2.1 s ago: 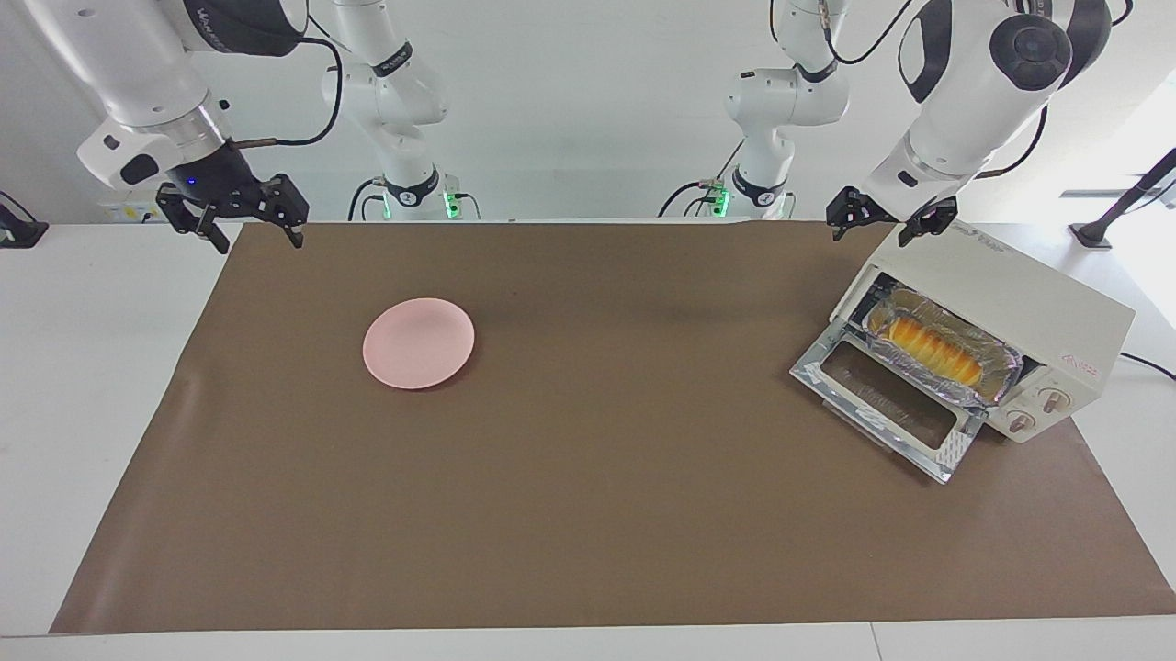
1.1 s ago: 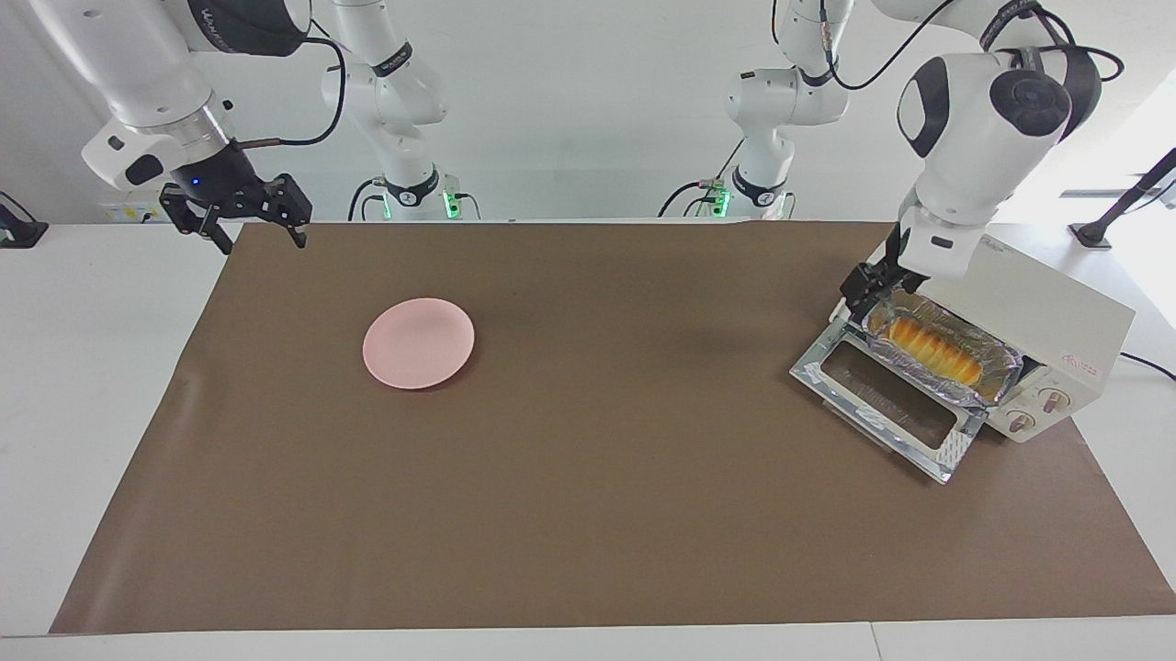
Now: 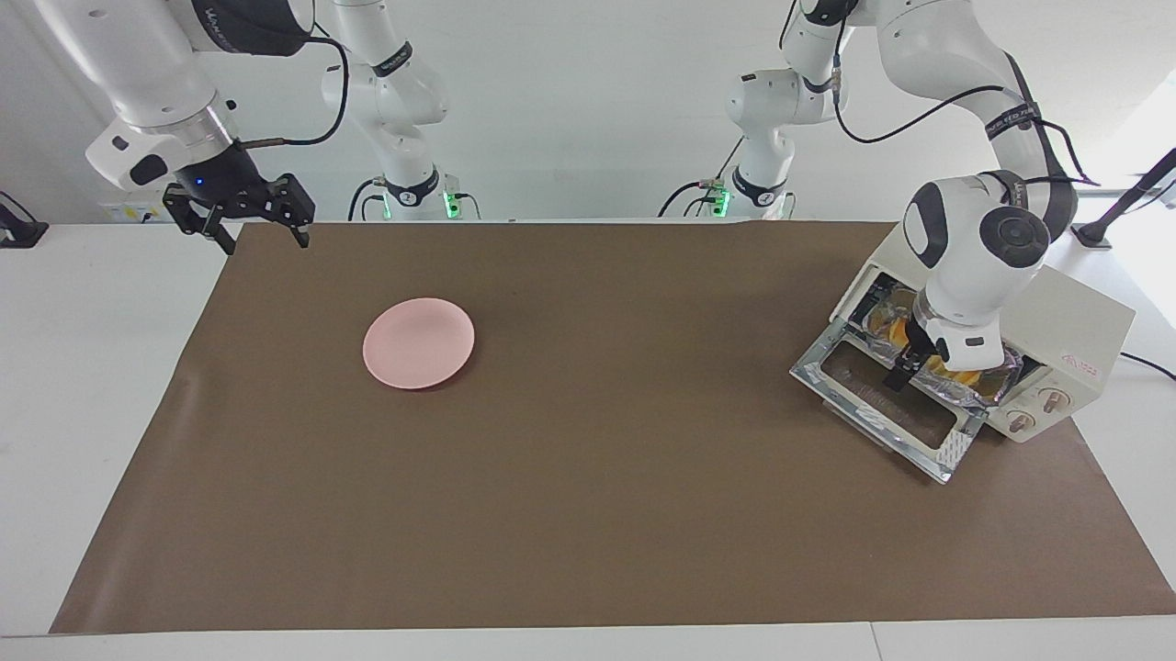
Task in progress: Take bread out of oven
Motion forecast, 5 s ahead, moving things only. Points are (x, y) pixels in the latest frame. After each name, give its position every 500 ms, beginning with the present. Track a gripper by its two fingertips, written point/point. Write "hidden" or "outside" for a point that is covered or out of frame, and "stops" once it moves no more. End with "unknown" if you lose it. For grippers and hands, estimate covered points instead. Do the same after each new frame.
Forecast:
foil tray: (939, 345) (939, 345) (924, 352) (834, 383) (673, 353) (633, 360) (609, 363) stops
yellow ridged bread: (933, 351) (933, 351) (921, 356) (832, 387) (667, 361) (628, 367) (606, 368) stops
robot's left gripper: (894, 386)/(921, 348) (900, 378)/(910, 363) (899, 378)/(900, 377) (782, 394)/(783, 393) (619, 350)/(620, 350) (591, 362)/(592, 362) (567, 360)/(582, 360) (623, 370)/(675, 362) (767, 276)/(824, 271) (803, 242)/(858, 237) (819, 247)/(874, 242)
robot's right gripper: (232, 249)/(301, 243) (235, 249)/(304, 243) (235, 249)/(304, 243) (235, 248)/(304, 242) (233, 248)/(301, 242) (232, 248)/(300, 242) (228, 247)/(297, 242) (234, 248)/(303, 243) (351, 277)/(415, 276) (485, 324)/(541, 327) (526, 363)/(577, 367)

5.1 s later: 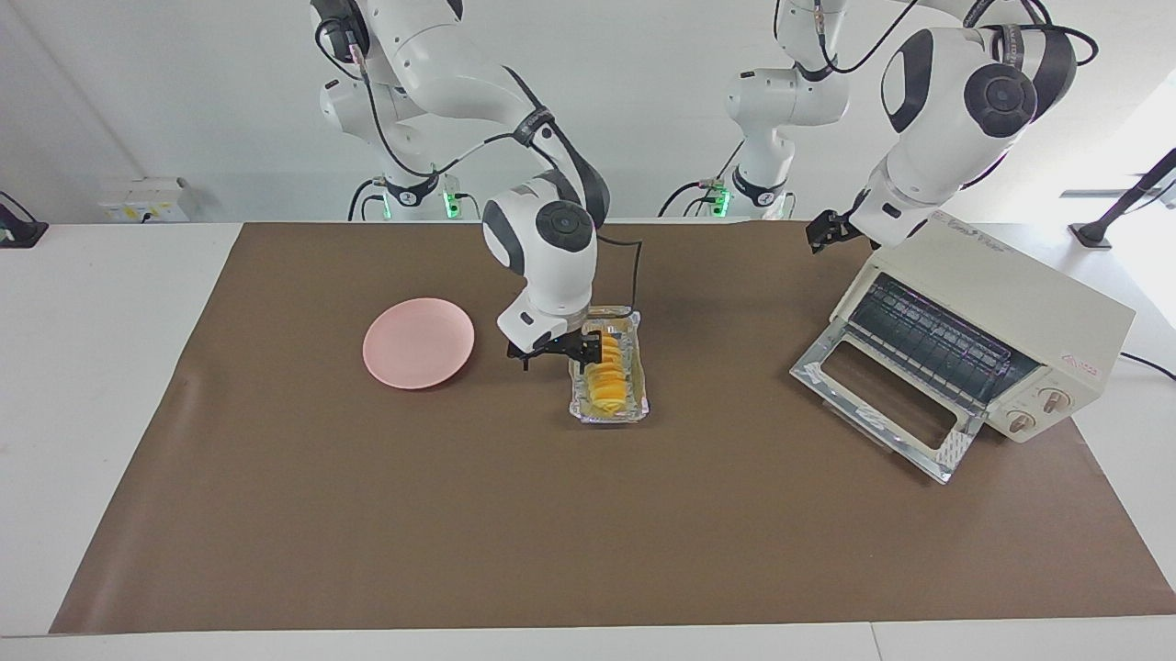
foil tray: (605, 365) (605, 365) (605, 365) (601, 366) (593, 366) (511, 380) (413, 421) (374, 452) (361, 469) (349, 485) (349, 485)
yellow ridged bread: (603, 371) (603, 371) (604, 371) (601, 372) (593, 372) (514, 386) (418, 427) (380, 457) (368, 473) (356, 488) (356, 488)
robot's left gripper: (818, 249)/(873, 244) (831, 264)/(884, 257) (835, 263)/(889, 256) (836, 264)/(890, 256) (838, 264)/(892, 257) (841, 261)/(895, 254) (849, 236)/(908, 233) (849, 236)/(908, 233) (863, 251)/(923, 248) stops
robot's right gripper: (527, 368)/(578, 372) (530, 379)/(581, 382) (529, 381)/(578, 378) (545, 389)/(573, 387) (559, 389)/(561, 389) (482, 398)/(483, 398) (356, 448)/(357, 448) (304, 494)/(306, 494) (298, 502)/(306, 502) (271, 482)/(328, 477) (306, 488)/(367, 482)

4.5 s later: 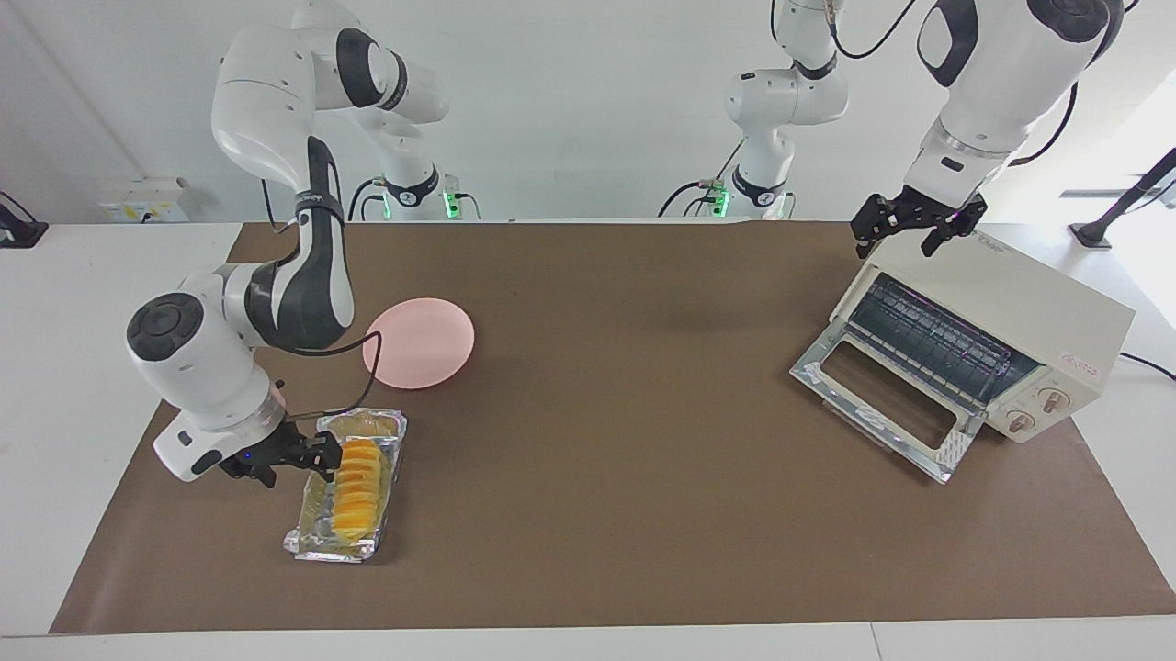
yellow ridged bread: (356, 488) (356, 488) (356, 488) (356, 490) (354, 488) (350, 446) (381, 370) (421, 345) stops
robot's right gripper: (273, 483)/(326, 478) (303, 487)/(365, 481) (319, 495)/(377, 489) (330, 502)/(371, 497) (347, 501)/(355, 500) (336, 458)/(341, 458) (380, 369)/(385, 369) (418, 347)/(422, 347) (416, 347)/(423, 347) (393, 339)/(437, 337) (321, 316)/(380, 314)

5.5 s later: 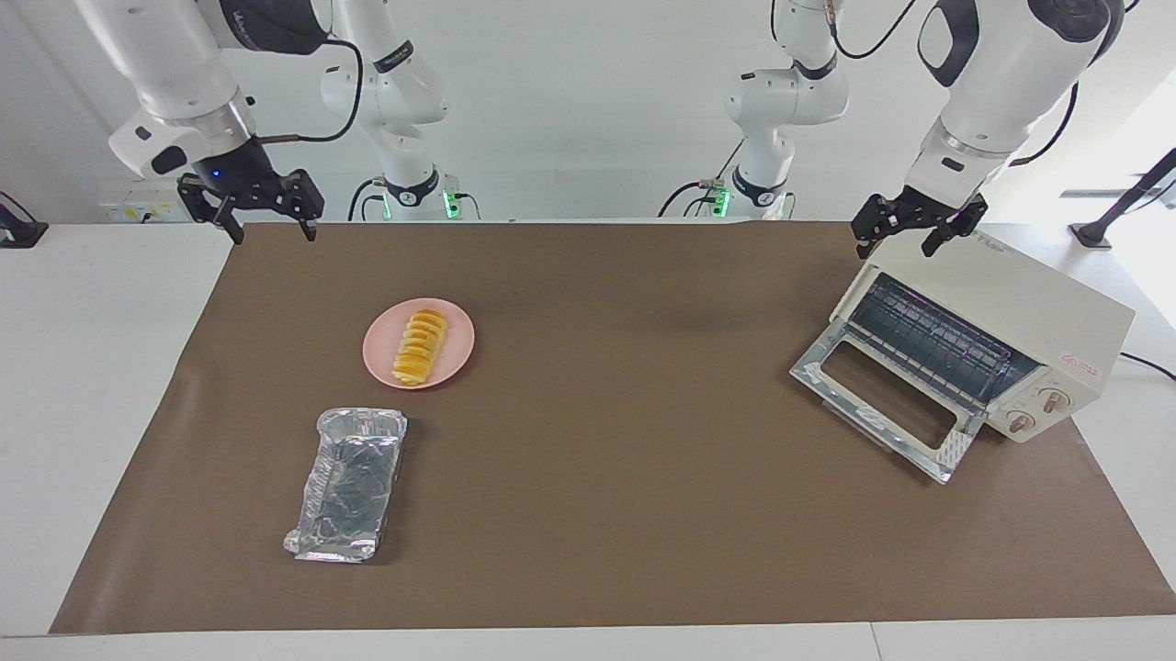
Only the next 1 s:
robot's right gripper: (240, 238)/(308, 236) (206, 179)/(279, 176) (203, 210)/(272, 207)

